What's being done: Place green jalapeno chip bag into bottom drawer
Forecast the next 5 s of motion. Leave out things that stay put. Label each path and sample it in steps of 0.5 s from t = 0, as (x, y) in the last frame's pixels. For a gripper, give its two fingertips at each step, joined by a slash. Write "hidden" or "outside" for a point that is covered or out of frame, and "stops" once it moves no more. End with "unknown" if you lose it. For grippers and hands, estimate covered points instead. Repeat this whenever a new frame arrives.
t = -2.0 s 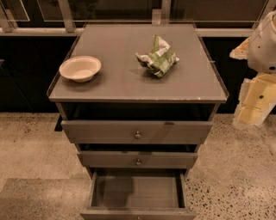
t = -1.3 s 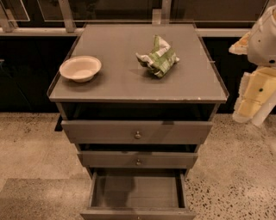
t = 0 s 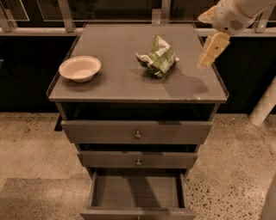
robot gripper: (201, 67)/(199, 18) (200, 67)/(201, 18) (191, 62)/(196, 14) (176, 60)/(181, 15) (166, 60)/(171, 18) (164, 67)/(169, 31) (163, 69)/(166, 40) (162, 65)/(165, 43) (163, 60)/(164, 46) (162, 60)/(164, 46) (164, 61)/(166, 48)

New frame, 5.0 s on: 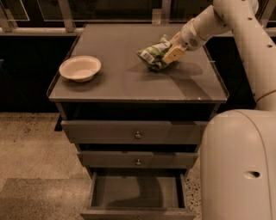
green jalapeno chip bag: (159, 55) (168, 45) (178, 28) (178, 39) (179, 50) (181, 66) (188, 95) (191, 107) (194, 104) (191, 119) (181, 140)
robot gripper: (164, 61)/(166, 48) (173, 52)/(176, 40) (183, 37)/(186, 26) (182, 48)/(186, 37) (182, 60)/(186, 48) (183, 78)/(188, 67) (188, 109)/(193, 101) (189, 121)/(197, 111) (190, 119)/(199, 108) (189, 133)/(198, 123) (181, 153)/(190, 145)

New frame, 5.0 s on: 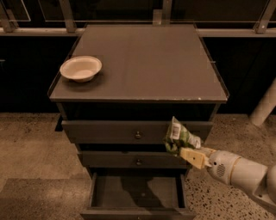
green jalapeno chip bag: (181, 140) (175, 154) (172, 158) (170, 166) (167, 175) (165, 179) (163, 183) (158, 189) (152, 193) (149, 193) (147, 195)
robot gripper: (181, 153)/(190, 145) (176, 163)/(183, 158) (174, 167)/(180, 162) (170, 175)/(177, 170) (166, 186)/(173, 180) (165, 189)/(172, 183) (163, 193)/(170, 187) (158, 198)/(164, 193) (152, 201)/(158, 196) (149, 200)/(155, 195) (148, 200)/(154, 195)

